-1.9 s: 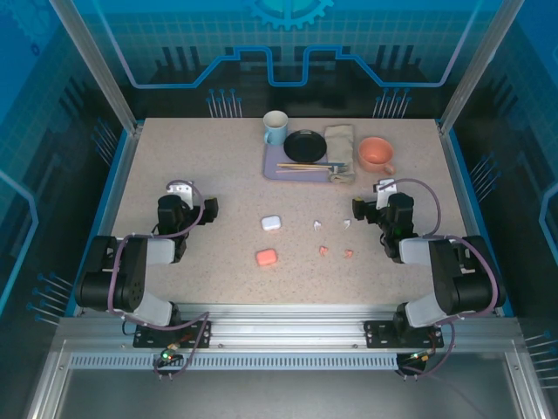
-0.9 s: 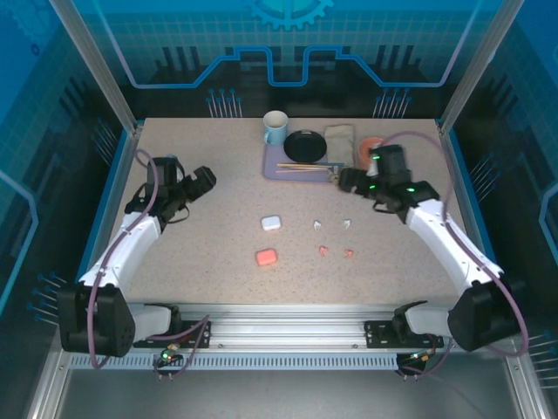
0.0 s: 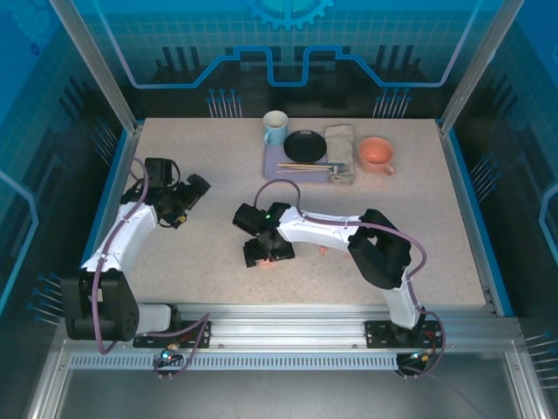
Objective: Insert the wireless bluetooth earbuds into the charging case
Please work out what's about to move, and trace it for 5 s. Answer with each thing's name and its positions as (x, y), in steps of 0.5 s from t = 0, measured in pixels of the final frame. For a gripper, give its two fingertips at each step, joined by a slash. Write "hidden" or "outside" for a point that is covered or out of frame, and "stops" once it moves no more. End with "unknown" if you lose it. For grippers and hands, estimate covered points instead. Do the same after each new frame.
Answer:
pink charging case: (266, 257) (266, 257) (266, 257) (274, 244) (278, 221) (277, 210) (276, 210) (276, 209) (276, 208) (276, 204) (277, 203)
robot's left gripper: (185, 214)/(205, 190) (183, 212)/(203, 189) (184, 211)/(204, 188) (190, 213)/(209, 190) (229, 242)/(245, 229) (255, 226)/(267, 221) (270, 213)/(279, 209) (269, 212)/(276, 209) (270, 212)/(277, 209) (273, 208)/(276, 207) (269, 203)/(272, 202)
robot's right gripper: (255, 262)/(281, 257) (255, 262)/(280, 257) (256, 260)/(279, 255) (263, 256)/(281, 254) (272, 209)/(289, 216) (268, 202)/(282, 214) (266, 201)/(278, 214) (267, 200)/(279, 214) (268, 200)/(279, 214) (270, 191)/(286, 212) (305, 183)/(325, 192)

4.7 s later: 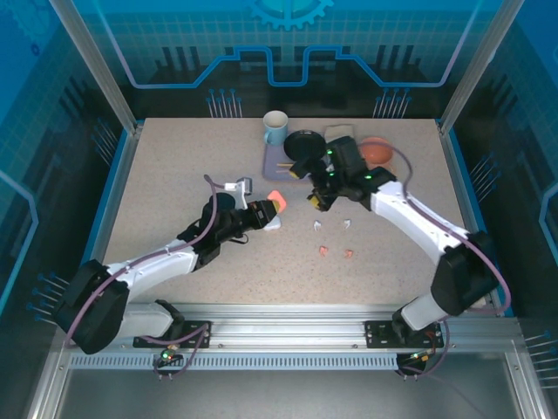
pink charging case: (276, 202) (278, 203) (279, 205) (280, 205) (281, 205) (279, 204) (282, 203) (286, 201) (291, 199) (296, 199) (299, 199)
robot's left gripper: (273, 206)/(277, 205) (273, 204)/(276, 203) (276, 209)/(278, 209) (276, 210)/(279, 209) (276, 209)/(279, 209) (275, 208)/(278, 208) (277, 208)/(279, 208) (279, 209)/(281, 209) (286, 202)/(287, 203) (291, 203)/(293, 204) (294, 203)/(295, 203)
robot's right gripper: (292, 175)/(308, 197) (299, 197)/(318, 197) (283, 209)/(299, 204) (295, 199)/(311, 198) (295, 200)/(310, 197) (284, 208)/(299, 206) (291, 208)/(305, 208) (306, 205)/(316, 206) (305, 207)/(309, 208) (304, 205)/(307, 206) (303, 204)/(305, 204)

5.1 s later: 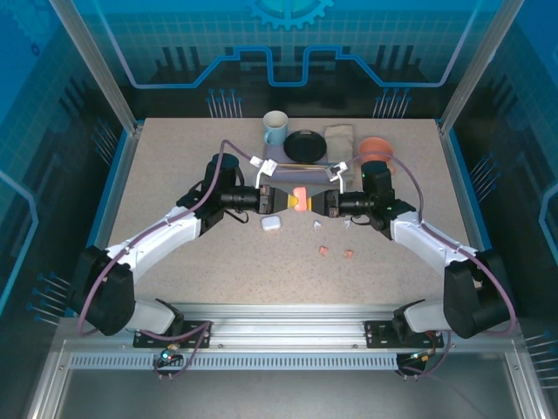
pink charging case: (300, 199) (299, 194) (295, 199) (291, 203) (285, 219) (287, 221) (287, 220) (286, 219) stops
robot's left gripper: (294, 202)/(296, 202) (292, 201)/(299, 203) (276, 182)/(288, 187) (272, 207)/(283, 210) (277, 205)/(288, 206) (276, 216)/(284, 215) (277, 222)/(284, 221) (280, 222)/(285, 220) (282, 222)/(285, 220) (282, 222)/(284, 222) (280, 225)/(282, 225)
robot's right gripper: (304, 204)/(304, 204) (305, 200)/(305, 200) (300, 202)/(300, 202) (300, 206)/(300, 206) (295, 217)/(295, 217) (297, 219)/(297, 219) (297, 218)/(297, 218) (295, 216)/(295, 216) (294, 215)/(294, 215) (293, 213)/(293, 213) (312, 189)/(326, 181)

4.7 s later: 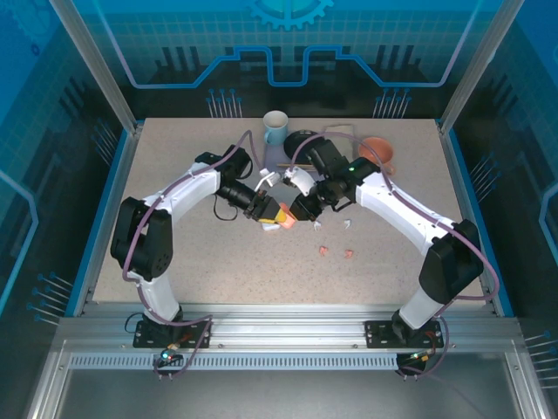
pink earbud: (323, 251) (323, 251) (323, 251) (323, 251) (323, 251) (323, 251) (323, 251) (324, 245) (326, 237) (328, 228) hidden
robot's left gripper: (282, 222)/(284, 221) (277, 223)/(280, 223) (277, 224)/(280, 228) (290, 214)/(293, 219) (288, 215)/(291, 221) (287, 215)/(290, 220) (287, 215)/(290, 221) (288, 216)/(290, 222) (288, 216)/(290, 222) (288, 218)/(290, 223) (293, 212)/(295, 217)
robot's right gripper: (293, 214)/(295, 211) (323, 182)/(341, 177) (333, 208)/(356, 210) (339, 235)/(360, 239) (321, 246)/(338, 249) (316, 247)/(331, 251) (316, 247)/(329, 249) (318, 247)/(329, 249) (321, 247)/(329, 249) (328, 229)/(336, 232) (315, 189)/(322, 192)

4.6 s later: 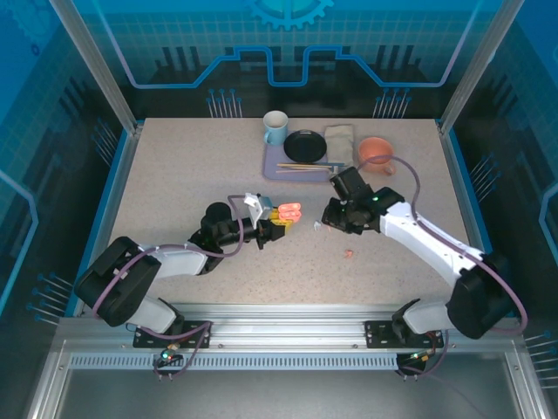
pink charging case: (289, 212) (292, 207) (295, 202) (297, 196) (297, 196) (297, 197) (297, 197) (297, 198) (298, 200) (297, 198) (295, 196)
pink earbud: (328, 226) hidden hidden hidden hidden hidden hidden hidden hidden hidden (290, 199)
robot's left gripper: (289, 216)/(291, 222) (294, 210)/(296, 216) (297, 205)/(299, 211) (298, 201)/(301, 207) (299, 202)/(301, 207) (299, 202)/(301, 208) (298, 202)/(301, 208) (298, 202)/(301, 208) (298, 205)/(301, 210) (298, 203)/(300, 208) (297, 200)/(300, 205)
robot's right gripper: (328, 219)/(336, 222) (306, 186)/(313, 189) (295, 193)/(301, 194) (298, 189)/(303, 190) (297, 187)/(303, 188) (295, 190)/(300, 191) (295, 190)/(300, 191) (294, 192)/(298, 193) (294, 197)/(300, 198) (288, 196)/(305, 200) (328, 192)/(348, 201)

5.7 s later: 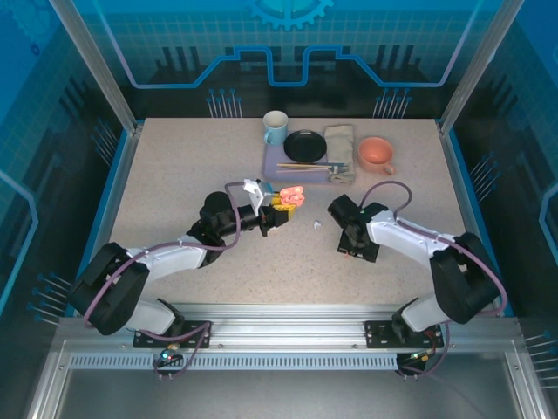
robot's right gripper: (349, 249)/(367, 255) (340, 247)/(355, 252) (341, 251)/(355, 255) (342, 250)/(354, 254) (343, 250)/(355, 254) (346, 250)/(355, 253) (346, 250)/(354, 253) (347, 250)/(354, 253) (347, 240)/(355, 243) (340, 202)/(348, 205) (318, 176)/(326, 177)

